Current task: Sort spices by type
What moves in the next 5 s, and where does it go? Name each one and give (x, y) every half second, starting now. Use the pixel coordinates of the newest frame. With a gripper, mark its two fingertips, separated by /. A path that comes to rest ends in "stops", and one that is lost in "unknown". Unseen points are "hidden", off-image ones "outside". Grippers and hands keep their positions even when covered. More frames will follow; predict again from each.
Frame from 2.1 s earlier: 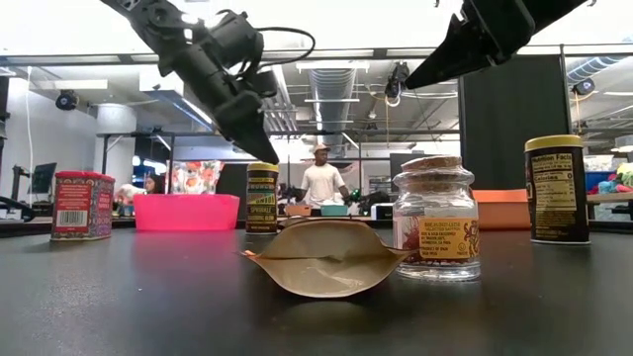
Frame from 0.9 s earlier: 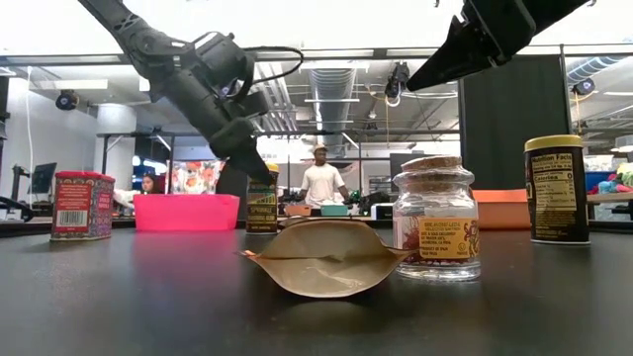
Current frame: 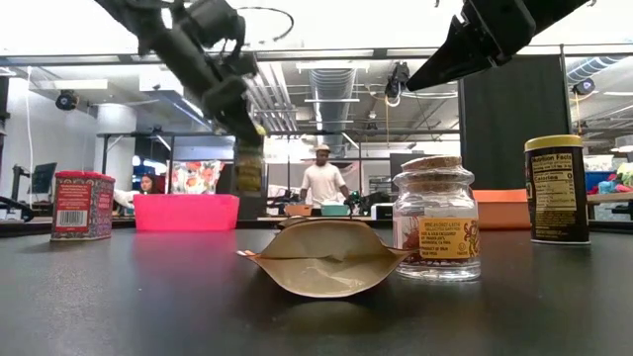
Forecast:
dark seasoning can with yellow lid: (250, 160) (222, 127) (202, 159) (204, 168) (207, 177) (209, 185) (210, 191) (210, 197) stops
left gripper: (259, 144)/(247, 139) (230, 112)/(215, 115) (213, 147)/(195, 144) (215, 155)/(196, 153) (217, 164)/(196, 161) (219, 170)/(197, 168) (220, 168)/(200, 167) (222, 167)/(202, 166) (240, 152)/(224, 154) (268, 129)/(258, 134) (279, 164)/(269, 167)
right gripper: (407, 86)/(410, 89) (408, 93)/(412, 96) (413, 102)/(417, 105) (414, 104)/(418, 107) (415, 105)/(419, 108) (415, 107)/(419, 110) (415, 107)/(419, 110) (415, 107)/(419, 110) (413, 104)/(417, 107) stops

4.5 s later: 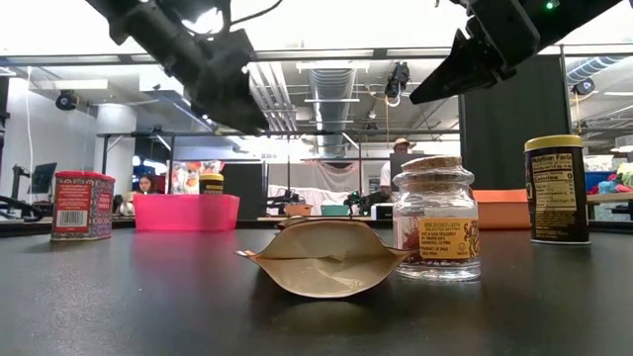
orange spice pouch: (318, 228) (318, 228) (318, 228) (318, 228) (315, 224) (318, 44) hidden hidden hidden hidden hidden
left gripper: (268, 129)/(258, 134) (279, 164)/(269, 167) (291, 198)/(280, 199) (300, 226)/(290, 225) (298, 221)/(290, 221) outside outside outside outside outside outside
right gripper: (409, 99)/(413, 102) (411, 101)/(415, 104) (413, 104)/(417, 107) (415, 106)/(419, 109) (415, 107)/(419, 110) (428, 85)/(433, 88) outside outside outside outside outside

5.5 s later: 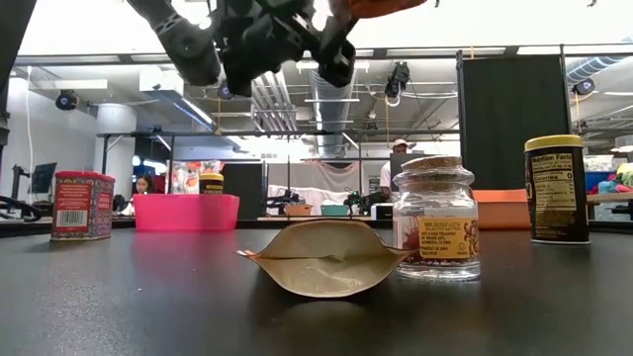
orange spice pouch: (380, 1) (412, 43) (445, 85) (478, 128) (471, 149) (465, 170) (459, 191) (458, 193) (458, 195) (458, 196) hidden
left gripper: (350, 6)/(333, 2) (348, 31)/(338, 22) (347, 57)/(343, 43) (345, 82)/(347, 63) outside outside outside outside outside outside outside
right gripper: outside outside outside (477, 115)/(483, 115) (469, 136)/(476, 136) (462, 158)/(469, 157) (455, 179)/(462, 178) (448, 181)/(461, 180) (440, 181)/(464, 179) (434, 175)/(458, 173) (436, 173)/(452, 172)

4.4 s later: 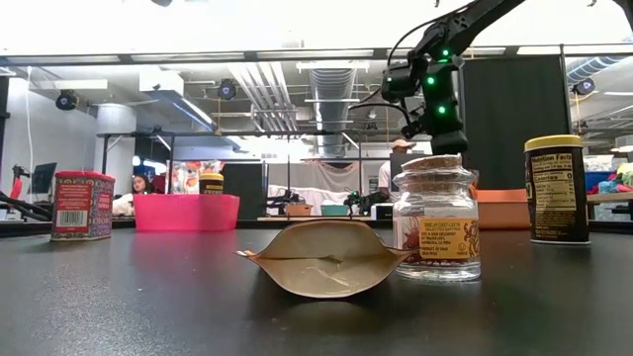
left gripper: outside outside outside outside outside (229, 60)/(226, 40) (276, 35)/(266, 28) (323, 10)/(305, 16) (378, 5)/(352, 30) (438, 13)/(406, 59) (481, 81)/(431, 120)
right gripper: (433, 175)/(459, 173) (436, 173)/(453, 172) (438, 171)/(447, 171) (439, 145)/(444, 146) (438, 103)/(443, 105) (437, 60)/(442, 64) outside outside outside outside outside

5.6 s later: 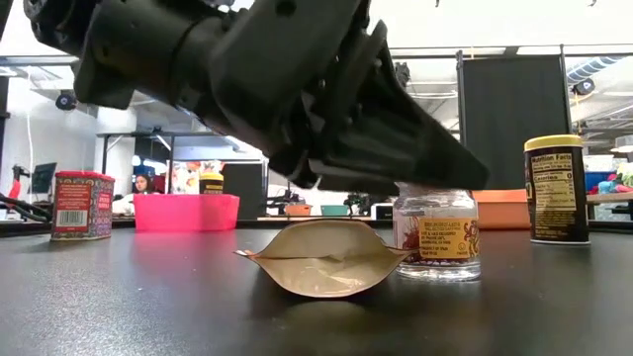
left gripper: (487, 180)/(435, 190) (483, 186)/(440, 192) (479, 192)/(445, 195) (478, 185)/(445, 188) outside outside outside outside outside outside outside
right gripper: outside outside outside outside outside outside (407, 34)/(410, 39) (402, 44)/(406, 48) (400, 52)/(404, 57) (399, 63)/(403, 68) (399, 74)/(403, 79)

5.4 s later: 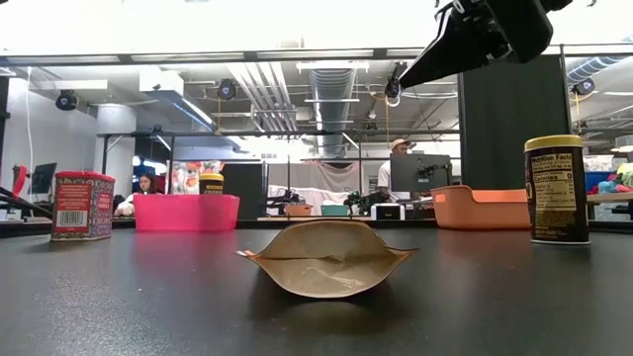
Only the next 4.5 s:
right gripper: (399, 83)/(403, 87) (399, 83)/(403, 87) (399, 83)/(403, 87) (398, 81)/(402, 85) (396, 77)/(400, 81) (392, 72)/(396, 76) (389, 67)/(393, 71) stops

